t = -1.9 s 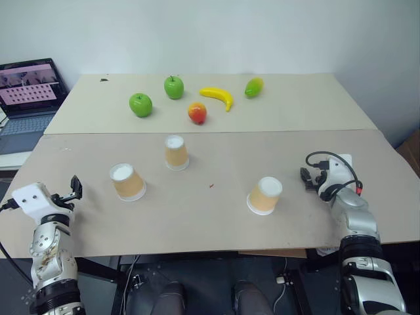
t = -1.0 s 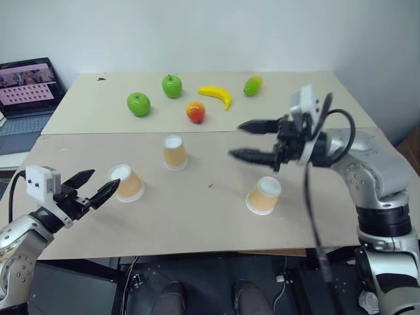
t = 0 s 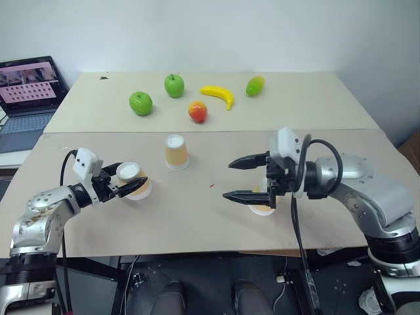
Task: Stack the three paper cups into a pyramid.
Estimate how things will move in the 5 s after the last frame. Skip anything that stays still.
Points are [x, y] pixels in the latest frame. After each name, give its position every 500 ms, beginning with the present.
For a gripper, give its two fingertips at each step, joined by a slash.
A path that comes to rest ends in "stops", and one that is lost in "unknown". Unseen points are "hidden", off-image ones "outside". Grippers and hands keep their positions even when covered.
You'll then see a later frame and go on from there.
brown and white paper cup: [135, 181] [141, 179] [192, 182] [208, 183] [211, 184] stops
brown and white paper cup: [178, 152] [178, 152] [178, 152] hidden [180, 152] [182, 151] [182, 151] [182, 151] [182, 151] [177, 148] [160, 153]
left gripper: [148, 177]/[125, 163] [150, 173]/[129, 162] [201, 180]/[190, 163] [218, 183]/[212, 160] [198, 137]/[177, 126] [192, 135]/[165, 130] [192, 143]/[165, 138] [194, 147]/[167, 141] [195, 144]/[169, 140] [189, 139]/[167, 135] [170, 148]/[153, 134]
right gripper: [222, 195]/[228, 166] [224, 194]/[231, 164] [224, 188]/[234, 160] [227, 184]/[241, 157] [226, 186]/[238, 160] [224, 185]/[236, 160] [224, 185]/[236, 160] [225, 186]/[237, 161] [226, 185]/[239, 161] [226, 185]/[239, 161] [227, 187]/[241, 164]

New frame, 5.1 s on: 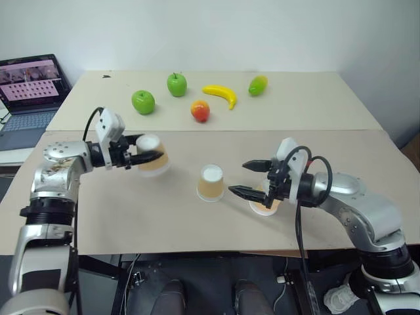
brown and white paper cup: [153, 156] [173, 173] [184, 180] [185, 181] [186, 182] [188, 182] [186, 182] stops
brown and white paper cup: [266, 196] [266, 196] [266, 196] [266, 196] [267, 196] [269, 197] [266, 196] [266, 196] [266, 196] [265, 193] [250, 141]
left gripper: [163, 153]/[147, 135] [183, 173]/[172, 154] [195, 181]/[185, 160] [198, 185]/[188, 162] [192, 184]/[185, 158] [182, 176]/[178, 150] [184, 172]/[179, 147] stops
right gripper: [228, 188]/[241, 165] [232, 187]/[247, 166] [235, 185]/[251, 165] [236, 184]/[251, 165] [255, 183]/[271, 164] [292, 183]/[309, 164] [278, 203]/[292, 180] [270, 200]/[284, 178] [262, 196]/[275, 176] [262, 192]/[274, 175] [250, 140]/[261, 122]

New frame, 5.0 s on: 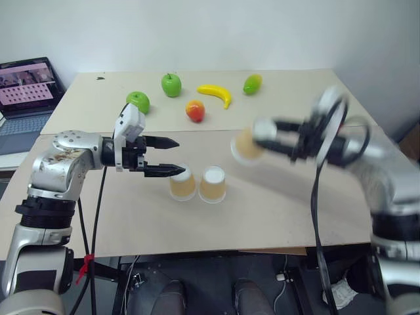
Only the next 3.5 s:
brown and white paper cup: [253, 142] [215, 129] [203, 149] [198, 151] [197, 157] [198, 159] [199, 160] [201, 160]
left gripper: [186, 170]/[180, 145] [190, 171]/[184, 146] [188, 173]/[182, 148] [188, 173]/[181, 148] [187, 172]/[180, 147] [187, 172]/[180, 147] [176, 169]/[166, 147] [147, 160]/[129, 146]
right gripper: [253, 141]/[264, 123] [213, 123]/[223, 102] [199, 146]/[205, 123] [193, 150]/[198, 125] [191, 156]/[196, 133] [191, 158]/[196, 134] [215, 145]/[221, 125] [278, 106]/[289, 102]

